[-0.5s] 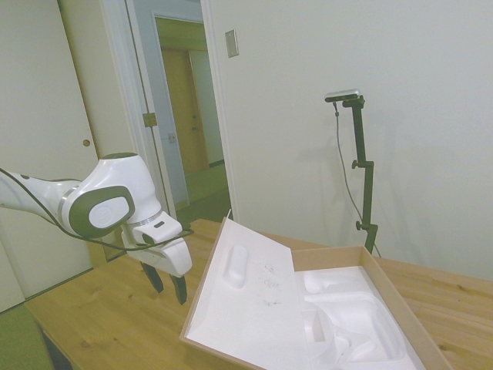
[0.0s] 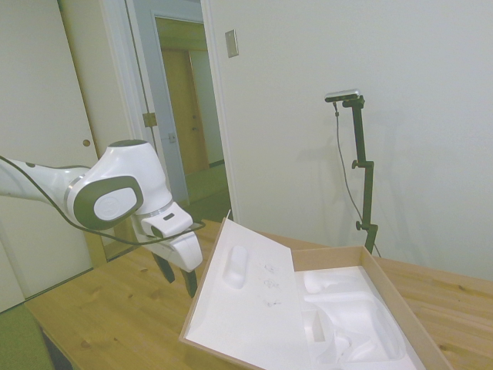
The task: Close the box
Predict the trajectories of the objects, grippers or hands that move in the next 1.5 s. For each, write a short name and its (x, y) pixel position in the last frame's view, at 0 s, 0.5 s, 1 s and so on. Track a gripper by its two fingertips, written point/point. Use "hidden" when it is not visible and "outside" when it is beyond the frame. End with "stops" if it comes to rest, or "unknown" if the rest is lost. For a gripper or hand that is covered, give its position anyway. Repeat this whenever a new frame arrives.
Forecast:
brown cardboard box lid: (246, 301) (283, 282) (362, 305) (362, 302)
gripper: (194, 294)/(174, 280) (256, 254)/(236, 232) (322, 245)/(299, 221) (209, 267)/(189, 249)

